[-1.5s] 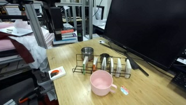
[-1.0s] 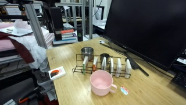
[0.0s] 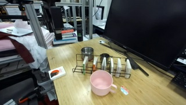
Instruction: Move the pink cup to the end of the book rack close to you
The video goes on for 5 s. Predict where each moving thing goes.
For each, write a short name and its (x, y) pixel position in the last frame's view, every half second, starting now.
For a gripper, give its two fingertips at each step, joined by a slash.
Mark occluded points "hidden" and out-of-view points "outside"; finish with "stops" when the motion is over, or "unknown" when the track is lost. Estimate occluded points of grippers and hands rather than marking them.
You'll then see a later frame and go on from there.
pink cup: (102, 83) (102, 83) (102, 83) (102, 83) (102, 83) (102, 83) (102, 83) (102, 83) (102, 82) (100, 79) (98, 79)
gripper: (60, 39)/(53, 32) (74, 40)/(69, 31) (83, 46)/(79, 35) (86, 46)/(84, 35) (112, 54)/(113, 42) (120, 62)/(123, 51) (120, 70)/(125, 58) (116, 83)/(125, 72) (112, 87)/(122, 78) (110, 92)/(121, 84) (115, 85)/(127, 76)

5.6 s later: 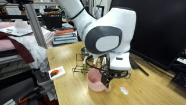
pink cup: (98, 80) (98, 80) (98, 80) (99, 79) (105, 76) (105, 71) (94, 50) (81, 42) (73, 44) (67, 48) (64, 53)
gripper: (108, 86)/(118, 77) (106, 90)/(116, 81) (106, 91)/(114, 85) (110, 88)/(113, 86) (114, 89)/(117, 87) (118, 83)/(120, 82) (111, 55)/(112, 53) (94, 42)/(94, 40) (85, 42)/(85, 41) (78, 46)/(78, 45) (73, 51)/(72, 50)

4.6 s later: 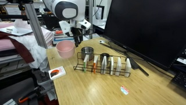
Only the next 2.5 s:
pink cup: (66, 49) (64, 54) (64, 57) stops
gripper: (77, 47)/(76, 45) (73, 52)/(72, 51) (73, 53)/(72, 53) (76, 53)/(73, 50) (77, 53)/(73, 49) unknown

